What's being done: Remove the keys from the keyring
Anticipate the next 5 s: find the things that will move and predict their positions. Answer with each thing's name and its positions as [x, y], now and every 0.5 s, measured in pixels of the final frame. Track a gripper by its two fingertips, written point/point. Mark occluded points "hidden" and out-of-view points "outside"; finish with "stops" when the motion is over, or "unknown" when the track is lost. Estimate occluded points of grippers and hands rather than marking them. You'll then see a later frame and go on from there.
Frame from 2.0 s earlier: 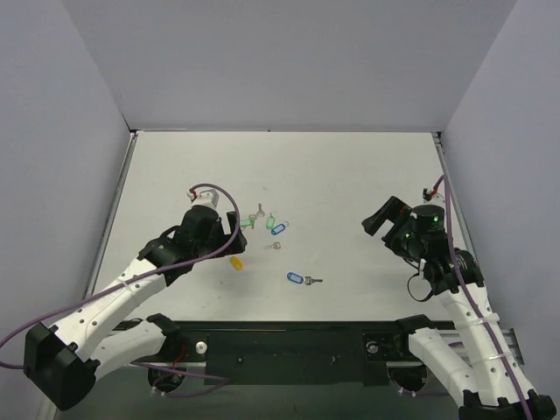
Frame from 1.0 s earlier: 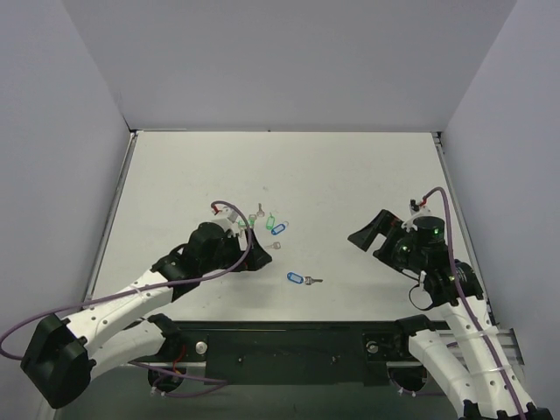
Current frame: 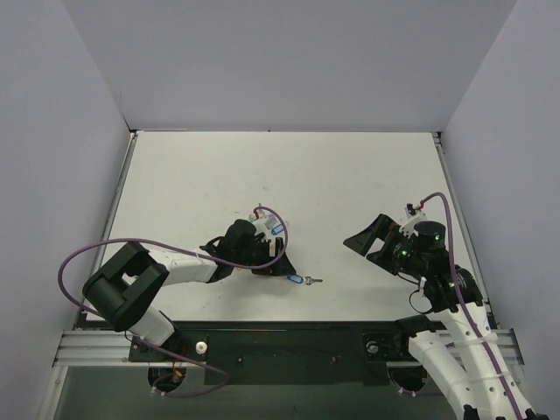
silver key on keyring with blue tag: [302, 279] [302, 279] [304, 280] [305, 281] [306, 281] [308, 281] [307, 277] [312, 261] [310, 250] [301, 244] [296, 234]
robot's left gripper: [278, 270]/[295, 272] [288, 275]/[303, 277] [292, 278]/[305, 279] [297, 278]/[306, 279] [301, 279]/[307, 280] [307, 280]/[307, 280] [306, 273]/[306, 273] [312, 261]/[312, 261] [305, 245]/[305, 245] [296, 238]/[296, 238] [291, 229]/[291, 229]
robot's right gripper: [345, 242]/[367, 255] [345, 242]/[366, 255] [345, 242]/[366, 255] [345, 243]/[366, 257] [345, 243]/[366, 257] [345, 244]/[366, 257] [345, 243]/[366, 257] [345, 215]/[352, 227] [346, 188]/[336, 197] [305, 209]/[294, 215] [298, 213]/[278, 218]

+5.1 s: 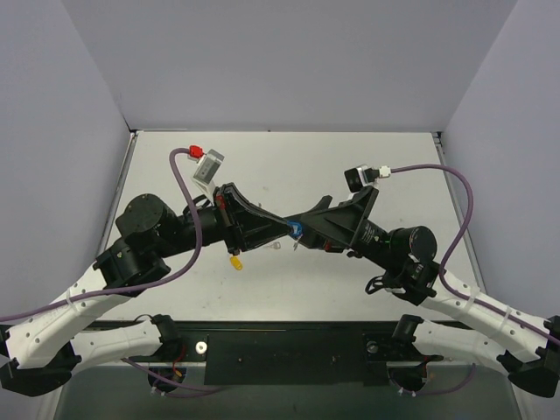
silver key on keyring with blue tag: [295, 232] [284, 223] [271, 217] [278, 212] [277, 215] [273, 215] [270, 214] [265, 214] [261, 214] [260, 215] [256, 215]
robot's left gripper: [291, 226]/[291, 226] [274, 209]/[274, 209] [265, 210]/[265, 210] [279, 205]/[279, 205] [273, 208]/[273, 208] [266, 209]/[266, 209] [262, 209]/[262, 209] [256, 207]/[256, 207] [254, 208]/[254, 208] [249, 208]/[249, 208] [248, 210]/[248, 210]
robot's right gripper: [300, 216]/[277, 220] [295, 220]/[271, 223] [287, 220]/[267, 224] [281, 217]/[253, 224] [287, 214]/[258, 220] [282, 216]/[263, 220] [276, 217]/[262, 221] [269, 219]/[260, 222] [265, 224]/[258, 226] stops

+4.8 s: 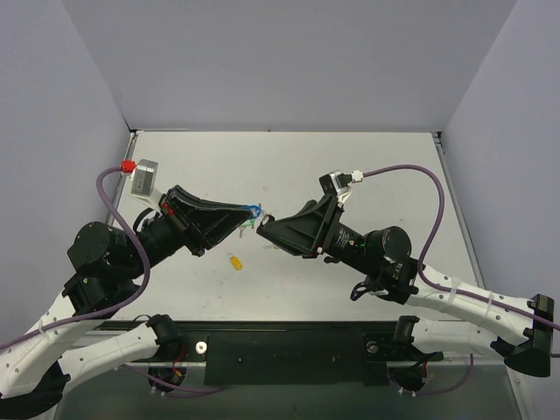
silver key on keyring with blue tag: [258, 215] [252, 215] [248, 217] [249, 230] [258, 263] [275, 277] [280, 278] [282, 277] [279, 283] [279, 281] [280, 278]
robot's left gripper: [250, 209]/[250, 209] [243, 210]/[243, 210] [238, 211]/[238, 211] [226, 210]/[230, 224] [215, 224]/[217, 244] [258, 245]/[259, 261] [265, 254]/[265, 268] [269, 259]/[269, 271] [270, 256]/[268, 269] [276, 255]/[275, 264] [276, 259]/[275, 265]
robot's right gripper: [263, 225]/[258, 227] [263, 223]/[259, 225] [260, 225]/[259, 225] [254, 231]/[253, 231] [269, 261]/[269, 261] [283, 281]/[283, 280] [285, 282]/[286, 280] [289, 282]/[290, 281] [289, 282]/[289, 281] [289, 279]/[289, 278] [288, 276]/[289, 275]

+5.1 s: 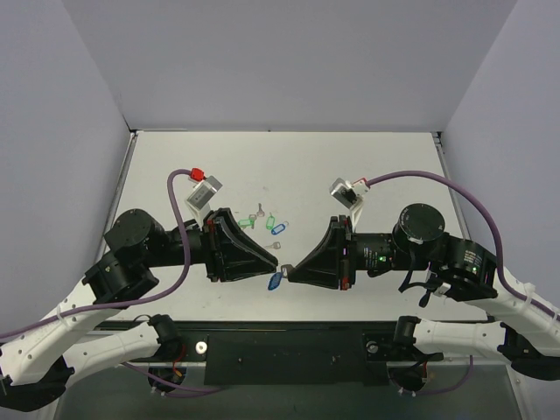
silver key on keyring with blue tag: [280, 276] [280, 276] [282, 277] [284, 277] [281, 278] [283, 262] [282, 237] [279, 233] [280, 232] [278, 234] [278, 237]
robot's left gripper: [277, 261]/[276, 266] [277, 263]/[277, 264] [278, 264]/[278, 264] [278, 269]/[278, 269] [276, 263]/[275, 276] [252, 237]/[252, 252] [265, 223]/[262, 233] [273, 221]/[269, 229] [278, 223]/[275, 229] stops
robot's right gripper: [288, 276]/[288, 275] [288, 276]/[289, 274] [289, 276]/[289, 274] [290, 277]/[290, 276] [288, 277]/[289, 276] [291, 261]/[292, 260] [286, 237]/[287, 236] stops

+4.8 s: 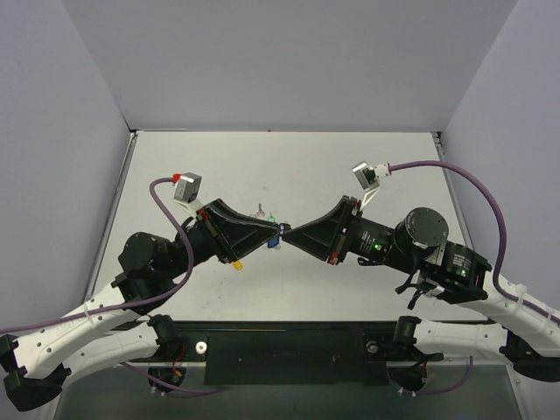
silver key on keyring with blue tag: [277, 235] [279, 240] [278, 241] [278, 241] [278, 241] [277, 244] [276, 257] [274, 273] [272, 276] [275, 260] [278, 250]
robot's left gripper: [279, 225]/[278, 228] [277, 228]/[277, 228] [275, 228]/[275, 228] [275, 228]/[275, 228] [275, 229]/[275, 229] [276, 231]/[276, 231] [278, 247]/[278, 247] [279, 267]/[279, 267] [271, 260]/[271, 278] [260, 243]/[259, 256] [265, 233]/[260, 241]
robot's right gripper: [283, 234]/[284, 234] [283, 236]/[284, 235] [281, 236]/[284, 233] [278, 235]/[280, 233] [278, 234]/[280, 233] [279, 235]/[280, 234] [279, 250]/[280, 249] [279, 269]/[279, 268] [277, 272]/[277, 271] [279, 263]/[279, 262] [281, 248]/[282, 247]

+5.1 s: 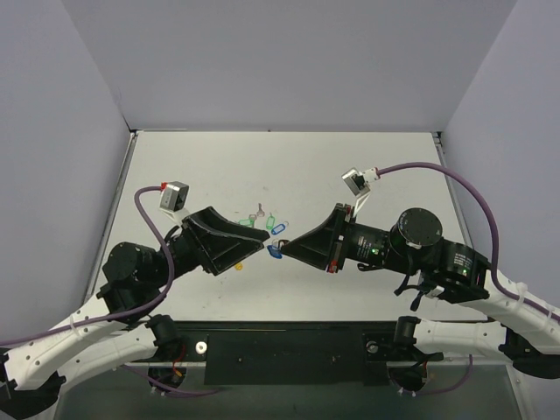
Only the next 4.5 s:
silver key on keyring with blue tag: [278, 249] [275, 248] [273, 250] [275, 253] [273, 261] [270, 272] [267, 280] [266, 287] [268, 282] [268, 268]
robot's left gripper: [269, 233]/[263, 241] [278, 239]/[275, 244] [273, 242]/[272, 243] [271, 243]/[271, 243] [270, 250]/[270, 250] [269, 262]/[269, 262] [267, 272]/[267, 272] [268, 280]/[268, 280] [266, 278]/[266, 287] [244, 253]/[246, 272]
robot's right gripper: [281, 247]/[282, 247] [278, 246]/[279, 245] [277, 246]/[278, 245] [276, 246]/[277, 245] [275, 253]/[276, 252] [274, 265]/[274, 264] [273, 274]/[273, 273] [272, 281]/[273, 280] [272, 280]/[272, 279] [275, 267]/[276, 267]

